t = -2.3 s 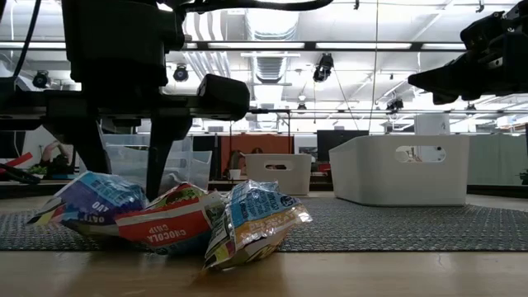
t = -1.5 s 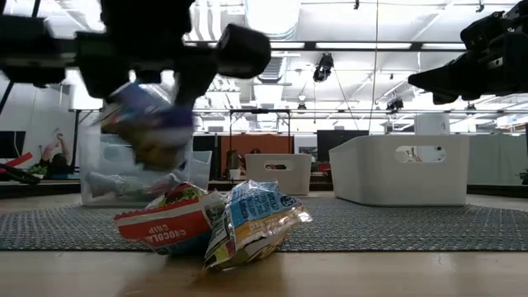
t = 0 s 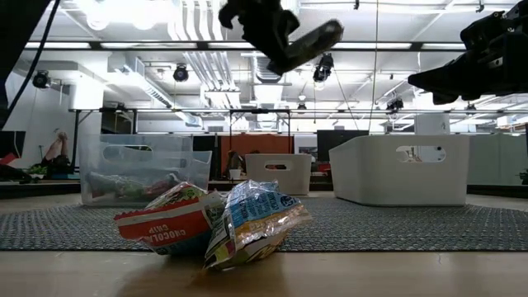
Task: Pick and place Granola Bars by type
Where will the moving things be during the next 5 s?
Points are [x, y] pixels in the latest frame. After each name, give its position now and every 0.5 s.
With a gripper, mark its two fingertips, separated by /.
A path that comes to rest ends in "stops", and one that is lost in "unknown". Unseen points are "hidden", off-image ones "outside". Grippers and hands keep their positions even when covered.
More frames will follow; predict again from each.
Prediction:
purple granola bar: [306, 47] [295, 64] [284, 82] [289, 108] [289, 135] [286, 147] [284, 152] [282, 157] [280, 166] hidden hidden
robot's left gripper: [290, 64]/[287, 64] [275, 84]/[273, 85] [267, 89]/[267, 90] [275, 110]/[276, 110] [274, 135]/[276, 136] [269, 151]/[271, 151] [263, 152]/[265, 152] [262, 152]/[264, 153] [263, 152]/[265, 152] [262, 151]/[265, 153] [274, 118]/[275, 117]

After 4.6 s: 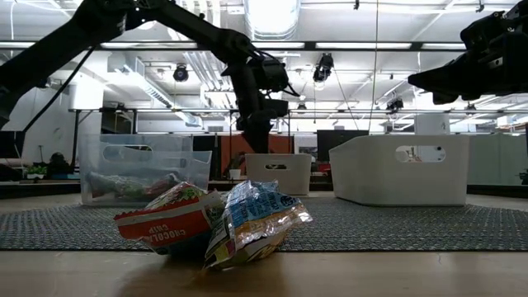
red chocolate chip granola bar: [172, 219] [172, 219] [172, 219] [172, 219] [172, 219] [172, 219] [172, 219] [172, 219] [173, 220] [179, 190] [188, 140]
orange and blue granola bar: [254, 224] [254, 224] [254, 224] [254, 224] [254, 224] [254, 224] [254, 224] [254, 224] [263, 222] [268, 222] [268, 223]
robot's left gripper: [262, 150]/[265, 151] [277, 109]/[277, 108] [281, 50]/[281, 50] outside outside outside [211, 95]/[145, 106] [234, 150]/[183, 166] [239, 203]/[188, 221] [229, 212]/[189, 225] [226, 201]/[216, 204]

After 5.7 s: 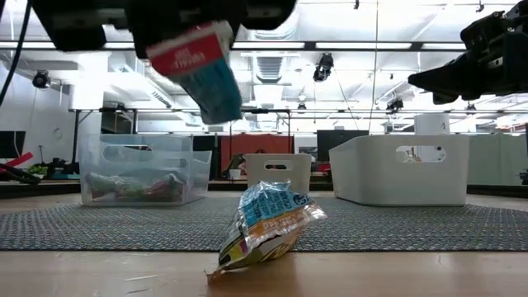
red chocolate chip granola bar: [200, 70] [223, 72] [228, 80] [208, 95] [188, 110] [174, 127] [170, 144] [163, 154] [157, 164] [154, 168] [154, 168]
robot's left gripper: [228, 101]/[220, 103] [247, 82]/[243, 83] [224, 81]/[222, 81] [198, 95]/[197, 95] [175, 107]/[174, 106] [177, 133]/[176, 133] [169, 147]/[169, 147] [170, 148]/[170, 147] [168, 152]/[168, 151] [183, 125]/[183, 119] [187, 103]/[187, 103]

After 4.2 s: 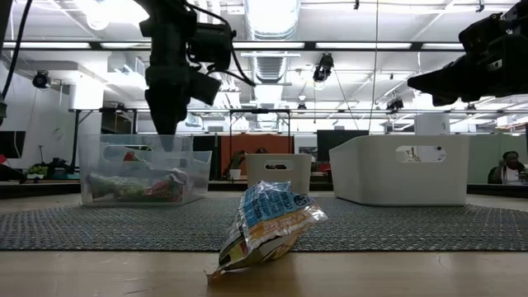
robot's left gripper: [174, 147]/[174, 145] [183, 114]/[183, 112] [211, 67]/[211, 67] outside outside outside outside outside outside [309, 18]/[278, 20] [303, 51]/[249, 63]

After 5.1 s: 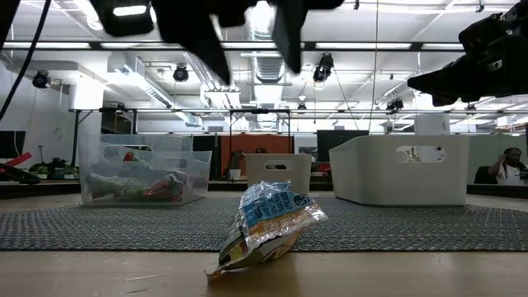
orange and blue granola bar: [267, 225] [267, 225] [259, 225] [251, 225] [241, 225] [229, 224] [240, 217] [285, 134] [330, 51] [359, 3] [367, 6]
robot's left gripper: [293, 70]/[238, 83] [306, 114]/[257, 131] [303, 175]/[252, 191] [290, 203]/[237, 216] [283, 207]/[236, 218] [271, 211]/[244, 218] [272, 206]/[258, 209] [327, 99]/[317, 102] outside outside [368, 7]/[370, 3]

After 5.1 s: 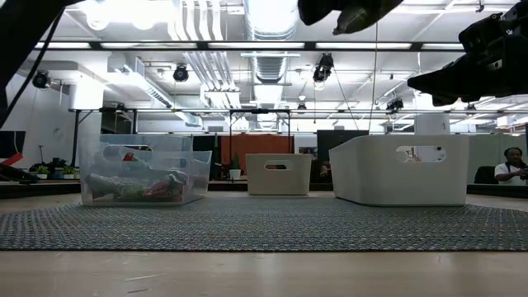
orange and blue granola bar: [369, 7] [386, 26] [389, 55] [392, 73] hidden hidden hidden hidden hidden hidden hidden
robot's left gripper: [370, 6]/[372, 2] [377, 23]/[379, 20] [376, 63]/[378, 60] [381, 83]/[383, 79] [379, 87]/[381, 84] [378, 91]/[382, 84] [377, 93]/[382, 84] [367, 91]/[367, 91] [330, 21]/[330, 21] [271, 11]/[271, 11] [215, 17]/[215, 17]

